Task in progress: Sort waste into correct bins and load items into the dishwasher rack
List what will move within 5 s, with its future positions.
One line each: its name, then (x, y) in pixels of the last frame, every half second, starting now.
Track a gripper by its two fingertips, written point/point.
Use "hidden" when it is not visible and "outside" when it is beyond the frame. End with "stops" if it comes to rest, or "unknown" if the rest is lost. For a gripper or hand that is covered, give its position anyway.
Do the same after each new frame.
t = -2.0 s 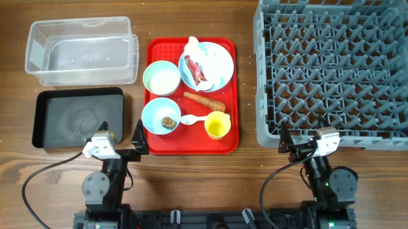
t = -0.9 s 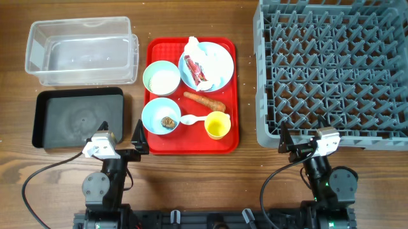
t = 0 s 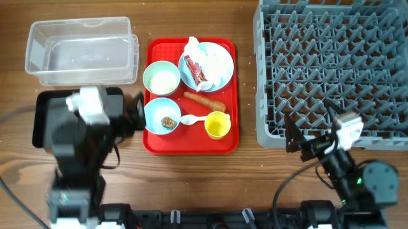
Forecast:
light blue bowl: (161, 116) (161, 116) (161, 116) (129, 111) (96, 106) (83, 100) (83, 97) (105, 99) (153, 95) (164, 115) (161, 121)
brown food scrap: (168, 123) (168, 123) (168, 123) (131, 119) (94, 114) (80, 111) hidden hidden (73, 120) stops
robot's left gripper: (106, 96)/(141, 96) (160, 88)/(190, 86) (176, 114)/(191, 114) (179, 101)/(179, 101) (101, 80)/(102, 80) (74, 81)/(74, 81) (79, 86)/(79, 86) (84, 91)/(84, 91) (165, 78)/(165, 78) (182, 116)/(182, 116) (176, 83)/(199, 86)
robot's right gripper: (286, 114)/(324, 100) (274, 104)/(305, 99) (271, 109)/(291, 108) stops

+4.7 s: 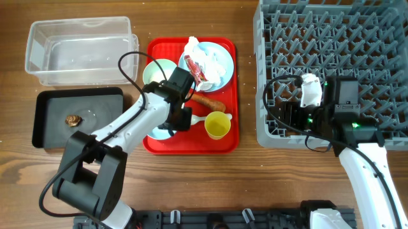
pale green bowl: (162, 76) (162, 76) (162, 76) (156, 73) (135, 81) (106, 96) (87, 99) (86, 90) (91, 88) (131, 75) (158, 72)
white rice: (163, 81) (163, 81) (163, 81) (155, 78) (134, 88) (104, 107) (87, 121) stops
robot's left gripper: (171, 124)/(184, 125) (170, 65)/(192, 69) (176, 81)/(184, 83) (178, 84)/(178, 84) (126, 85)/(127, 85) (112, 100)/(112, 99) (86, 88)/(86, 88) (80, 79)/(80, 79) (80, 79)/(80, 79) (152, 55)/(152, 55) (176, 68)/(176, 68)
robot's right gripper: (273, 110)/(290, 109) (272, 110)/(290, 109) (272, 110)/(290, 109) (273, 110)/(292, 109) (273, 110)/(292, 109) (273, 111)/(292, 110) (273, 114)/(292, 114) stops

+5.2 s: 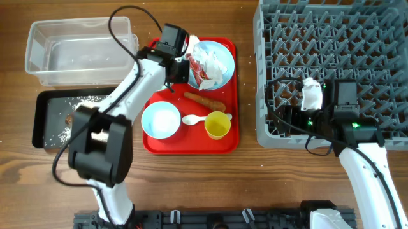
crumpled white napkin: (206, 62) (206, 62) (206, 62) (205, 63) (202, 65) (201, 57) (157, 23) (115, 42) (88, 54) stops
red wrapper: (196, 69) (196, 69) (196, 69) (197, 71) (200, 80) (196, 67) (148, 37) (106, 52) (82, 60) stops
robot's left gripper: (176, 73)/(177, 73) (170, 78)/(187, 81) (183, 33)/(213, 40) (194, 58)/(221, 61) (203, 66)/(203, 66) (198, 45)/(198, 45) (143, 8)/(143, 8) (67, 34)/(89, 22) (86, 33)/(113, 20) (178, 93)/(202, 94) (199, 119)/(208, 121)

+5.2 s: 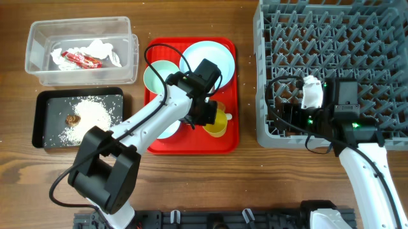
yellow cup: (215, 123) (211, 85) (217, 80) (224, 80) (228, 73) (248, 70) (281, 70) (306, 98) (312, 119) (303, 123) (303, 124)
robot's left gripper: (204, 120)/(204, 120) (197, 83)/(197, 83) (214, 84)/(214, 84) (215, 82)/(215, 82) (224, 77)/(224, 77) (226, 79)/(226, 78) (195, 57)/(196, 56) (160, 81)/(169, 76) (144, 85)/(155, 80) (143, 85)/(155, 80) (146, 85)/(162, 80)
robot's right gripper: (271, 112)/(293, 113) (253, 81)/(265, 75) (233, 90)/(242, 76) (230, 91)/(234, 79) (231, 88)/(234, 72) (234, 84)/(236, 73) (285, 70)/(288, 67) (310, 89)/(327, 95) (310, 116)/(329, 124) (295, 112)/(321, 122) (297, 100)/(327, 110)

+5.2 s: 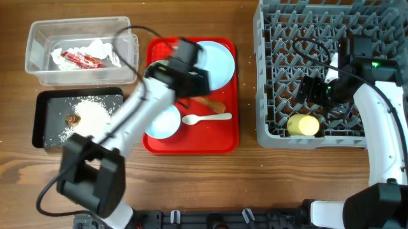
carrot: (205, 102) (205, 103) (205, 105) (204, 106) (189, 98) (122, 98) (86, 115) (88, 125) stops
robot's left gripper: (188, 86)/(205, 84) (203, 97)/(213, 92) (200, 106)/(216, 98) (205, 106)/(215, 101) (210, 97)/(214, 95) (106, 86)/(110, 82) (90, 128)/(94, 117) (76, 97)/(92, 77) (158, 69)/(184, 68) (112, 82)/(143, 73) (69, 93)/(99, 76)
robot's right gripper: (297, 99)/(328, 109) (296, 100)/(328, 111) (296, 101)/(328, 111) (296, 101)/(328, 112) (296, 102)/(328, 111) (296, 102)/(328, 111) (295, 102)/(326, 111) (295, 102)/(326, 111) (294, 101)/(325, 111) (209, 63)/(234, 64) (178, 75)/(194, 81)

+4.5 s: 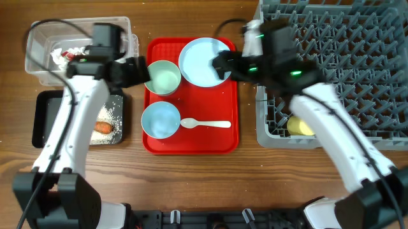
light blue bowl: (161, 120) (161, 120) (161, 123) (160, 125) (160, 126) (160, 126) (160, 126) (160, 126) (161, 125) (164, 122) (170, 115)
pale green bowl: (162, 78) (162, 78) (170, 85) (248, 52) (300, 13) (298, 25) (288, 30) (281, 39) (275, 48) stops
robot's left gripper: (112, 82)/(143, 73) (69, 93)/(99, 76) stops
robot's right gripper: (209, 63)/(234, 64) (178, 75)/(194, 81) (184, 91)/(185, 91) (238, 55)/(239, 55) (312, 18)/(312, 18) (308, 22)/(308, 22) (301, 29)/(309, 27) (266, 33)/(289, 25) (193, 78)/(220, 60) (172, 120)/(186, 117) (187, 116)/(187, 116)

